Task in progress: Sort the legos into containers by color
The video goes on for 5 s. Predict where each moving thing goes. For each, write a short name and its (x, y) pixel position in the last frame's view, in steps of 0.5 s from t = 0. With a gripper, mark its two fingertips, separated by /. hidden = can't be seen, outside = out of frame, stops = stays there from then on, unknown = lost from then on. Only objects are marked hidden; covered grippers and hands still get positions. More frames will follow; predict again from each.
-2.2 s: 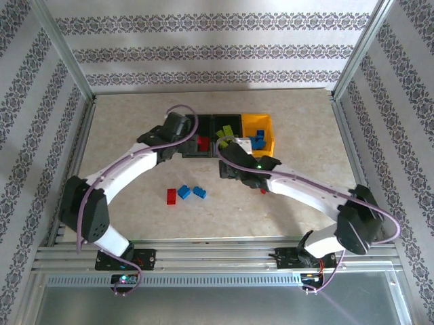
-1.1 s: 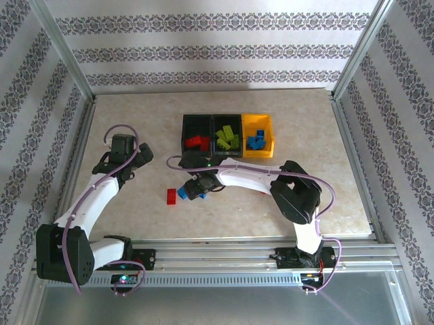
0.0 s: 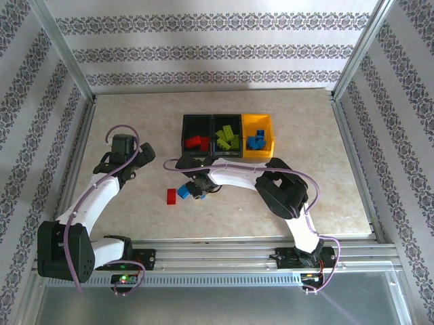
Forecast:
narrow blue lego brick: (199, 193) (218, 178) hidden hidden (253, 134) (252, 133) (252, 131) hidden hidden hidden hidden
robot's left gripper: (126, 163)/(147, 151) (128, 164)/(149, 152) (128, 164)/(149, 152) (127, 163)/(148, 151) (128, 163)/(149, 151) (129, 161)/(150, 150) (132, 164)/(152, 153) (149, 183)/(172, 178) (157, 203)/(178, 201) (158, 204)/(176, 203) (160, 203)/(171, 202)
robot's right gripper: (198, 193)/(203, 190) (217, 176)/(222, 175) (243, 149)/(248, 149) (255, 134)/(259, 135) (251, 130)/(255, 131) (249, 130)/(258, 132) (250, 129)/(263, 131) (237, 140)/(262, 142) (243, 140)/(268, 144) (246, 142)/(270, 147) (246, 142)/(271, 146)

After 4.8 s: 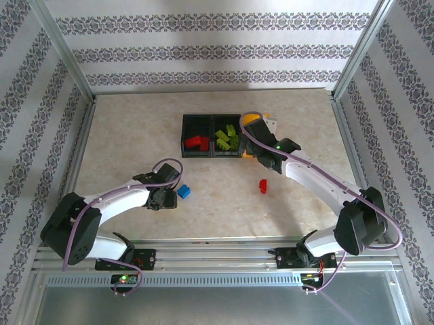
rectangular red lego brick: hidden hidden hidden hidden (170, 181) hidden (196, 140) (196, 142) stops
robot's left gripper: (159, 203)/(172, 203) (160, 202)/(172, 202) (159, 200)/(173, 200) (161, 197)/(171, 197) (164, 185)/(171, 185) (177, 151)/(183, 151) (192, 132)/(198, 132) (190, 130)/(201, 131) (181, 122)/(197, 122) (144, 140)/(168, 134) (125, 164)/(148, 154)
robot's right gripper: (246, 142)/(271, 146) (246, 142)/(271, 147) (245, 142)/(270, 147) (243, 142)/(268, 147) (240, 145)/(265, 149) (241, 148)/(266, 153) (245, 152)/(270, 156) (244, 152)/(269, 157) (239, 156)/(264, 159) (207, 167)/(231, 164) (181, 184)/(201, 179)

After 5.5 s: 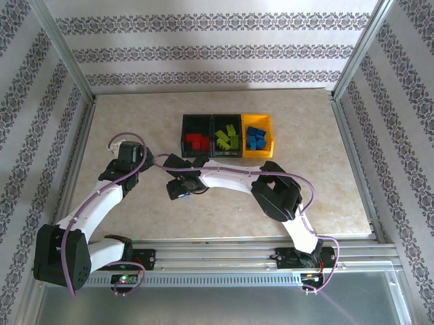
chunky blue lego brick: (184, 190) (184, 190) (184, 190) hidden hidden hidden hidden (251, 129) stops
robot's left gripper: (123, 166)/(145, 154) (123, 167)/(145, 155) (124, 168)/(146, 156) (125, 167)/(146, 155) (127, 165)/(148, 154) (138, 164)/(160, 156) (160, 162)/(184, 161) (196, 155)/(218, 161) (238, 166)/(257, 178) (251, 174)/(268, 186) (251, 178)/(262, 188)
robot's right gripper: (175, 193)/(193, 187) (179, 194)/(190, 190) (197, 184)/(206, 181) (233, 152)/(242, 152) (253, 132)/(262, 133) (250, 129)/(262, 131) (251, 129)/(268, 130) (267, 135)/(290, 141) (294, 144)/(316, 157) stops

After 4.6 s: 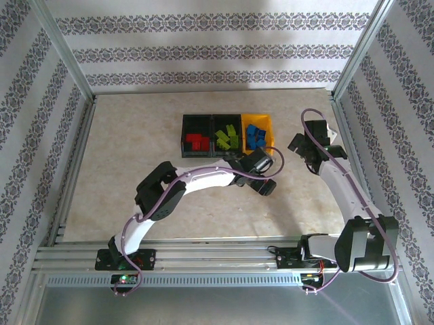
robot's left gripper: (252, 174)/(269, 187) (252, 179)/(262, 187) (247, 181)/(251, 184) (200, 147)/(205, 149) (193, 125)/(198, 125) (192, 123)/(199, 123) (188, 122)/(199, 123) (153, 120)/(178, 120) (118, 147)/(145, 141) (104, 164)/(129, 154) (114, 159)/(139, 155)
robot's right gripper: (299, 145)/(321, 159) (297, 144)/(318, 158) (295, 144)/(316, 158) (293, 147)/(314, 161) (280, 150)/(302, 161) (280, 152)/(302, 164) (281, 153)/(303, 164) (289, 153)/(312, 165) (303, 159)/(326, 172) (302, 162)/(327, 171) (300, 157)/(325, 163)

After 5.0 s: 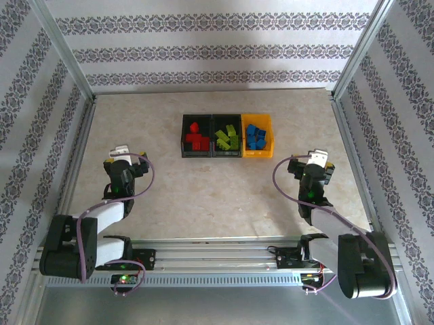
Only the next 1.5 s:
robot's left gripper: (115, 158)/(139, 154) (124, 157)/(147, 155) (130, 148)/(153, 149) (130, 148)/(153, 149)
robot's right gripper: (299, 156)/(323, 162) (291, 152)/(316, 156) (285, 151)/(308, 154) (280, 145)/(302, 145)

